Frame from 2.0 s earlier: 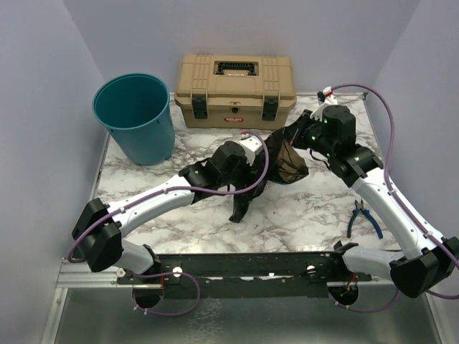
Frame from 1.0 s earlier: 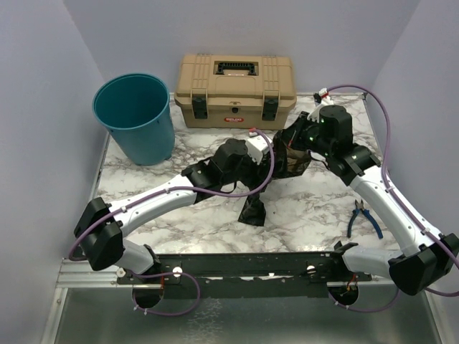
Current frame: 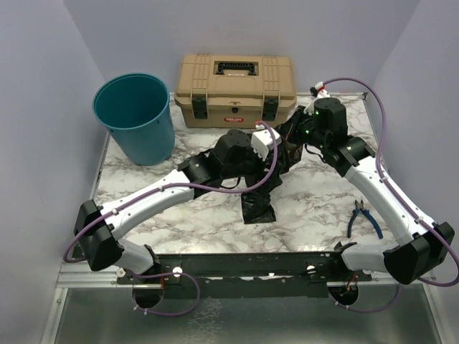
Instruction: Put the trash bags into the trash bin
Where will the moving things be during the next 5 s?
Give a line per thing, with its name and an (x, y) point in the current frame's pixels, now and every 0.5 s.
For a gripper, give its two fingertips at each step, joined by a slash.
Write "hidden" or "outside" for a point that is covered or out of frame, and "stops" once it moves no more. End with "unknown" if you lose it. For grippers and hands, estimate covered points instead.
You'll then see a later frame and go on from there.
black trash bag: (271, 168) (271, 168) (273, 168) (276, 165) (282, 150) (279, 145) (273, 168) (273, 167) (277, 163) (283, 158) (305, 108)
robot's left gripper: (265, 164)/(282, 182) (259, 172)/(277, 188) (268, 170)/(284, 182) (279, 169)/(280, 169) (255, 120)/(255, 120) (247, 163)/(247, 163) (249, 172)/(264, 182) (248, 189)/(265, 204) (249, 171)/(269, 185) (255, 164)/(267, 172) (269, 162)/(269, 162)
robot's right gripper: (277, 129)/(277, 129) (277, 128)/(277, 128) (277, 128)/(277, 128) (280, 127)/(280, 127) (308, 101)/(308, 101) (299, 149)/(299, 149) (293, 147)/(293, 147) (292, 141)/(292, 141) (291, 139)/(291, 139) (291, 138)/(291, 138) (293, 143)/(293, 143)

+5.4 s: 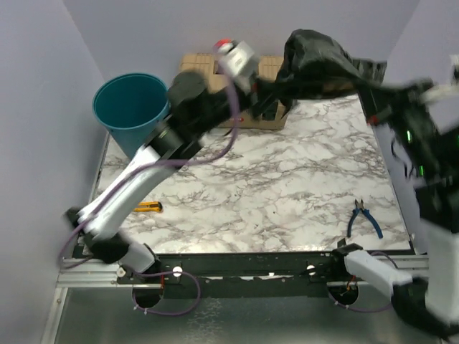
black trash bag: (323, 67) (262, 168) (267, 78) (272, 174) (270, 159) (260, 159) (266, 165) (268, 153) (265, 176) stops
robot's left gripper: (286, 87)/(286, 87) (257, 144)/(257, 144) (257, 125)/(257, 125) (287, 144)/(287, 144) (267, 134)/(267, 134) (259, 119)/(259, 119) (255, 126)/(255, 126) (241, 147)/(241, 147) (229, 167)/(229, 167) (223, 166)/(223, 166) (223, 163)/(223, 163)
robot's right gripper: (351, 81)/(351, 81) (312, 113)/(312, 113) (307, 150)/(307, 150) (304, 159)/(313, 162) (298, 160)/(311, 163) (246, 189)/(256, 187) (262, 174)/(272, 176) (274, 140)/(285, 143) (276, 181)/(289, 180) (254, 198)/(263, 193) (250, 188)/(261, 179)

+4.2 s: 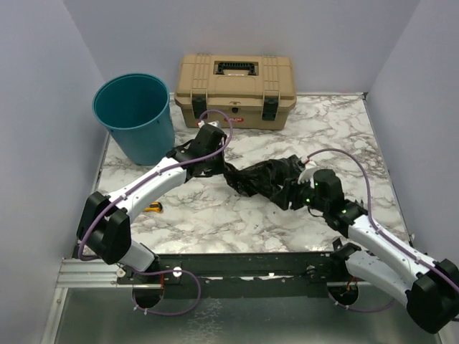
black trash bag: (264, 176) (264, 176) (264, 176) (263, 164) (261, 143) (258, 133) (248, 135) (250, 133) (265, 166) (258, 172) (252, 171)
robot's left gripper: (226, 169)/(226, 169) (224, 167)/(224, 167) (221, 164)/(221, 164) (222, 164)/(222, 164) (238, 125)/(238, 125) (237, 140)/(237, 140) (260, 58)/(260, 58) (233, 203)/(233, 203) (254, 146)/(254, 146) (254, 152)/(254, 152) (255, 148)/(255, 148)
robot's right gripper: (270, 199)/(279, 196) (251, 190)/(261, 183) (250, 191)/(262, 181) (257, 185)/(260, 182) (260, 124)/(260, 124) (265, 141)/(265, 141) (323, 77)/(323, 77) (278, 210)/(278, 210) (278, 172)/(285, 171) (256, 178)/(271, 171) (262, 176)/(262, 176)

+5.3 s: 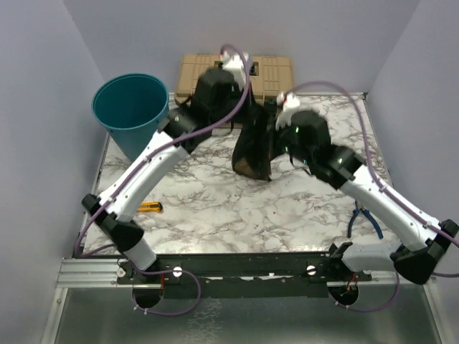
black trash bag: (255, 140) (253, 160) (235, 148) (229, 153) (249, 152) (264, 140) (264, 153) (255, 157) (248, 156) (248, 154) (257, 149)
robot's left gripper: (262, 110)/(262, 110) (227, 166)/(227, 166) (227, 116)/(227, 116) (249, 133)/(249, 133) (254, 120)/(254, 120) (249, 122)/(249, 122) (253, 126)/(253, 126) (251, 124)/(251, 124) (251, 123)/(251, 123) (250, 121)/(250, 121) (221, 113)/(248, 114)
robot's right gripper: (259, 139)/(259, 139) (274, 182)/(274, 182) (292, 150)/(294, 149) (244, 174)/(251, 170) (232, 187)/(238, 185) (271, 133)/(280, 135) (274, 156)/(288, 153) (286, 164)/(303, 163) (259, 176)/(272, 173) (250, 168)/(256, 166) (269, 154)/(269, 154)

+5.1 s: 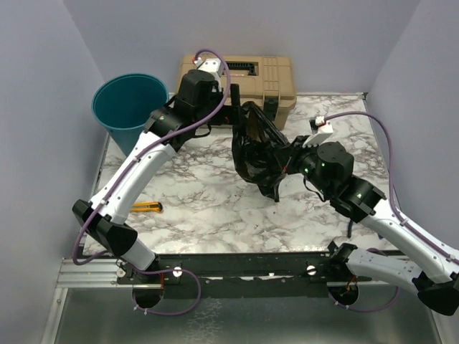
black trash bag: (260, 148) (280, 152) (285, 160) (281, 165) (274, 166) (278, 164) (301, 155) (321, 155) (326, 160) (321, 145) (307, 116)
teal trash bin: (135, 118) (135, 118) (145, 117) (144, 116) (140, 116) (139, 120) (171, 134) (231, 147) (257, 156) (268, 160) (269, 162)
robot's left gripper: (213, 110)/(240, 112) (153, 95)/(184, 99) (144, 112)/(168, 114) (142, 105)/(168, 107) (145, 101)/(171, 103) (168, 117)/(171, 117) (200, 125)/(201, 125) (263, 154)/(264, 155) (282, 166)/(284, 169) (280, 145)/(298, 163) (248, 115)/(276, 127)
robot's right gripper: (274, 150)/(274, 150) (290, 149)/(290, 149) (296, 151)/(296, 151) (289, 155)/(289, 155) (282, 158)/(282, 158) (286, 154)/(286, 154) (309, 143)/(309, 143) (331, 147)/(331, 147) (329, 148)/(329, 148) (342, 129)/(342, 129) (326, 68)/(326, 68)

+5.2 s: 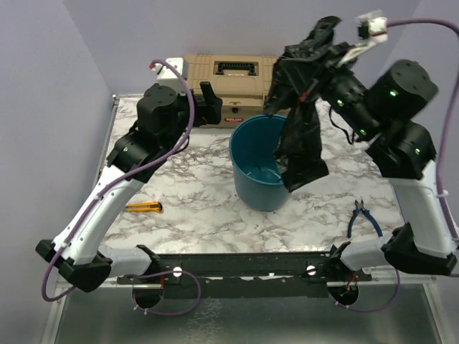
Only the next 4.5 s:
black trash bag: (302, 104) (287, 119) (271, 134) (269, 139) (273, 138) (276, 138) (277, 138) (276, 139) (275, 148) (276, 157)
robot's left gripper: (193, 100)/(223, 101) (188, 104)/(217, 103) (202, 118)/(227, 118) (231, 128)/(249, 134) (240, 126)/(255, 136) (253, 137)/(253, 137) (250, 133)/(250, 133) (248, 133)/(248, 133) (245, 145)/(245, 145) (238, 156)/(243, 159)
robot's right gripper: (282, 60)/(282, 60) (247, 100)/(247, 100) (278, 126)/(278, 126) (284, 140)/(284, 140) (290, 143)/(290, 143) (293, 149)/(293, 149) (302, 157)/(313, 158) (305, 159)/(305, 159) (323, 168)/(323, 168) (318, 178)/(318, 178)

